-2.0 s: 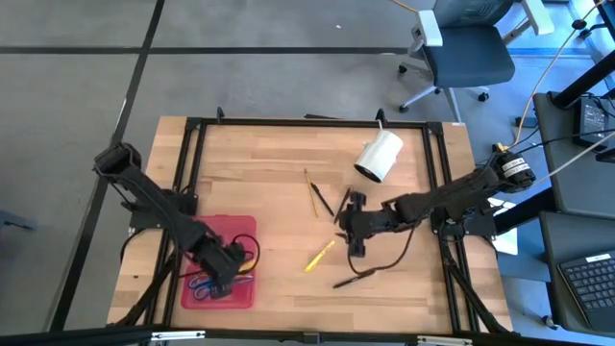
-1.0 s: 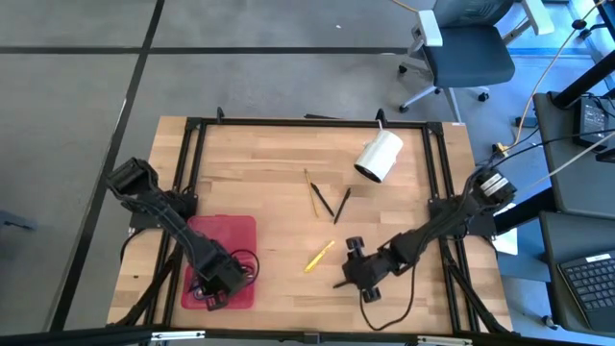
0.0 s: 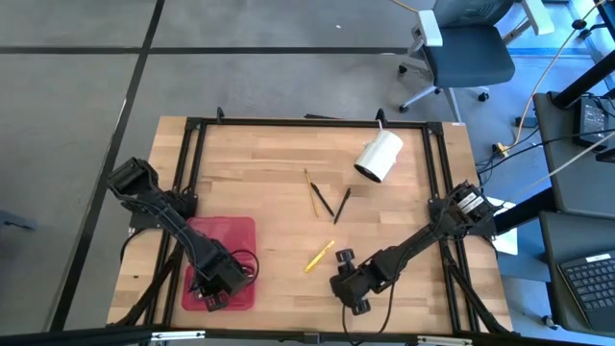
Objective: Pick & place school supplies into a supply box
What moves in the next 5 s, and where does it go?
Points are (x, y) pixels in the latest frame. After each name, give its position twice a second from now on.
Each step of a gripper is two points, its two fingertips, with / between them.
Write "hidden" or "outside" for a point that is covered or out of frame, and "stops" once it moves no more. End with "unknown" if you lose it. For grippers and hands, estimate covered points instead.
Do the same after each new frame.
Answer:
black marker pen: hidden hidden hidden hidden (292, 297) (290, 295) (290, 290) (293, 277) (278, 269) (240, 276) (223, 283)
robot's left gripper: (206, 291)/(207, 295) (208, 296)/(209, 299) (234, 299)/(234, 302) (279, 299)/(277, 303) (303, 274)/(299, 284) (306, 273)/(301, 283) (304, 280)/(302, 284) (306, 275)/(305, 277) (285, 265)/(285, 266) (232, 279)/(232, 281) (205, 287)/(206, 288)
robot's right gripper: (341, 289)/(339, 280) (341, 285)/(340, 283) (330, 293)/(329, 291) (291, 315)/(290, 313) (284, 311)/(283, 309) (282, 309)/(281, 306) (281, 302)/(281, 299) (284, 290)/(284, 281) (302, 291)/(304, 277) (310, 278)/(310, 265) (310, 272)/(309, 260)

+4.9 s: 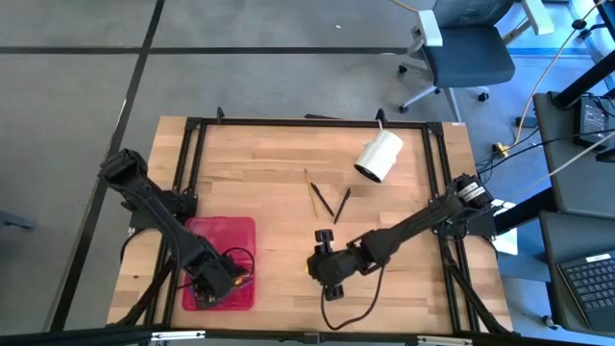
yellow highlighter: (319, 256) (319, 256) (319, 256) hidden hidden hidden (311, 273) (296, 299) (288, 300) (285, 294) (284, 292)
robot's left gripper: (205, 287)/(205, 288) (203, 286)/(203, 288) (203, 285)/(204, 290) (205, 290)/(205, 295) (221, 288)/(220, 293) (256, 272)/(255, 277) (281, 283)/(279, 288) (295, 278)/(293, 283) (296, 276)/(294, 282) (291, 285)/(288, 290) (288, 288)/(288, 289)
robot's right gripper: (311, 274)/(309, 262) (311, 271)/(309, 259) (311, 270)/(308, 259) (313, 272)/(310, 261) (313, 267)/(311, 263) (310, 271)/(309, 268) (306, 279)/(305, 274) (284, 305)/(283, 299) (274, 298)/(273, 292) stops

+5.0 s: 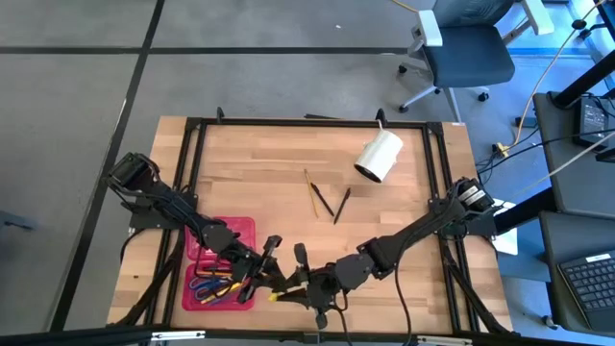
yellow highlighter: (284, 292) (292, 274) (276, 261) (247, 262) (227, 274) (224, 277) (221, 280) stops
robot's left gripper: (288, 288)/(288, 289) (297, 272)/(297, 273) (283, 262)/(282, 264) (245, 262)/(245, 263) (219, 278)/(219, 279) (215, 278)/(215, 281) (212, 281)/(212, 284) (211, 281)/(212, 284) (211, 279)/(212, 287) stops
robot's right gripper: (274, 298)/(273, 292) (295, 284)/(293, 267) (326, 251)/(329, 237) (336, 217)/(347, 209) (334, 211)/(345, 204) (331, 203)/(342, 197) (342, 203)/(354, 199) (343, 198)/(355, 196) (341, 197)/(353, 195) stops

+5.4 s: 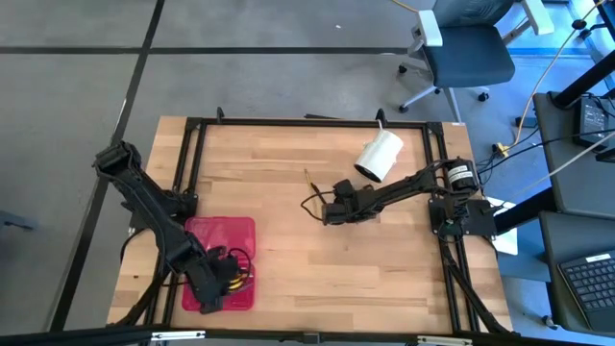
dark gray pen: hidden hidden (308, 235) (310, 244) (314, 259) (313, 265) (315, 266) (312, 264) (282, 268) (238, 277) hidden
robot's left gripper: (229, 286)/(228, 294) (257, 281)/(255, 290) (285, 268)/(284, 276) (326, 265)/(325, 274) (329, 263)/(327, 271) (327, 267)/(324, 275) (326, 271)/(326, 273) (328, 266)/(328, 268) (282, 268)/(282, 270) (228, 282)/(228, 283) (207, 289)/(207, 290)
robot's right gripper: (345, 201)/(347, 200) (340, 206)/(342, 204) (315, 215)/(316, 213) (310, 269)/(310, 265) (308, 271)/(308, 267) (304, 269)/(304, 266) (304, 270)/(304, 266) (316, 275)/(317, 256) (328, 266)/(331, 248) (321, 236)/(327, 221) (319, 229)/(326, 216)

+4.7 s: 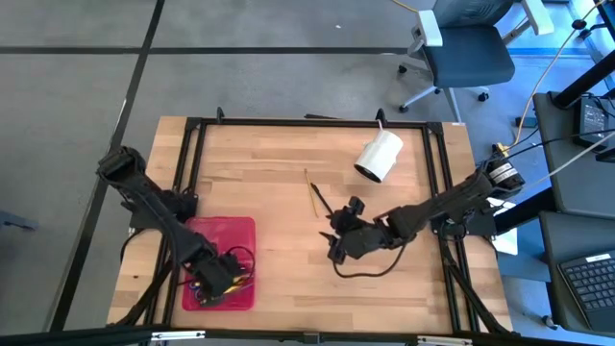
black pen: (323, 199) (323, 199) (323, 199) (323, 199) (323, 199) (323, 199) (322, 200) (321, 209) (308, 240) (304, 244) (300, 248)
wooden pencil: (311, 193) (311, 193) (311, 193) (311, 193) (311, 193) (311, 193) (296, 199) (276, 213) (255, 227) hidden hidden
robot's left gripper: (215, 285)/(215, 286) (205, 289)/(205, 290) (205, 288)/(205, 291) (202, 290)/(202, 293) (206, 287)/(206, 291) (202, 290)/(202, 295) (223, 300)/(223, 306) (260, 283)/(260, 288) (292, 264)/(290, 273) (299, 246)/(296, 258) (298, 245)/(294, 256)
robot's right gripper: (320, 233)/(326, 219) (319, 224)/(327, 212) (317, 208)/(326, 197) (321, 208)/(330, 198) (325, 210)/(331, 203) (327, 209)/(332, 204) (330, 208)/(331, 207) (330, 217)/(331, 215) (318, 245)/(318, 243) (311, 251)/(312, 248) (305, 253)/(306, 250)

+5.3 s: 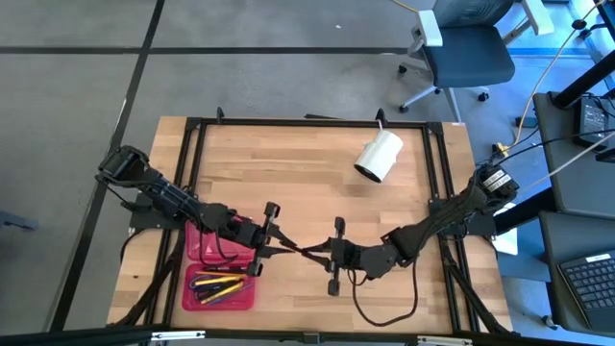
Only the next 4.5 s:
black pen: (297, 250) (292, 248) (281, 246) (250, 268) (230, 280) (219, 288) stops
robot's left gripper: (296, 247)/(294, 252) (296, 250)/(295, 251) (292, 247)/(291, 248) (257, 267)/(257, 268) (229, 278)/(229, 279) (215, 284)/(216, 285) (213, 285)/(214, 289) (224, 277)/(225, 280) (219, 272)/(220, 276) (195, 271)/(197, 275)
robot's right gripper: (302, 253)/(303, 250) (303, 255)/(303, 250) (315, 259)/(318, 244) (322, 252)/(326, 238) (319, 240)/(324, 226) (316, 235)/(322, 222) (316, 235)/(322, 223) (306, 247)/(308, 233) (291, 265)/(291, 249) (260, 282)/(258, 266)

